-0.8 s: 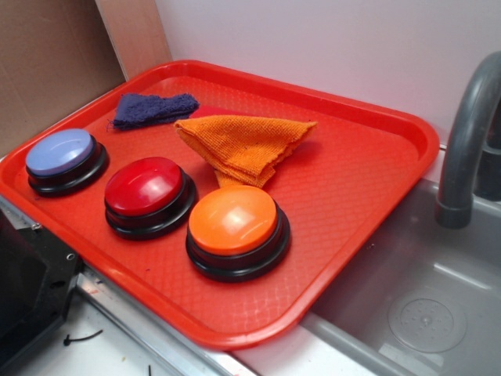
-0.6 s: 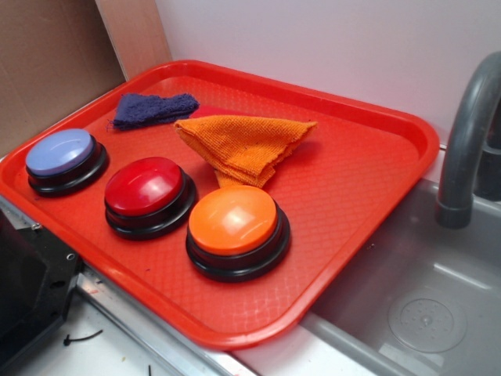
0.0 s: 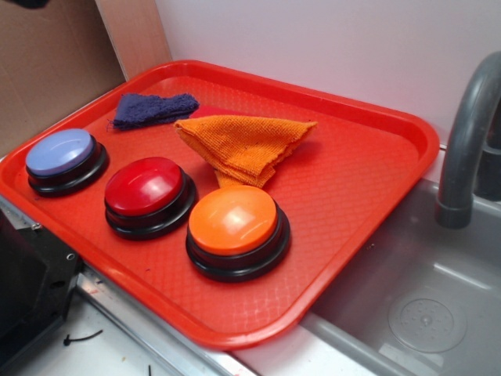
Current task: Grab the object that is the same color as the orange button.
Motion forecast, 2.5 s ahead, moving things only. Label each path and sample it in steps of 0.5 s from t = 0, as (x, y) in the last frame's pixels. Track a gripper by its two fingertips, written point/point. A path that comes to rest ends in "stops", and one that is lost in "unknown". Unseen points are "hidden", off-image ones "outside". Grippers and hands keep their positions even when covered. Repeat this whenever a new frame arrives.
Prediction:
orange cloth: (245, 146) (245, 146) (243, 148) (241, 154) (243, 154) (217, 102)
robot's right gripper: outside (130, 30)/(177, 35) (194, 102)/(244, 113) (207, 152)/(254, 169) (226, 159)/(254, 172) (201, 111)/(216, 119)

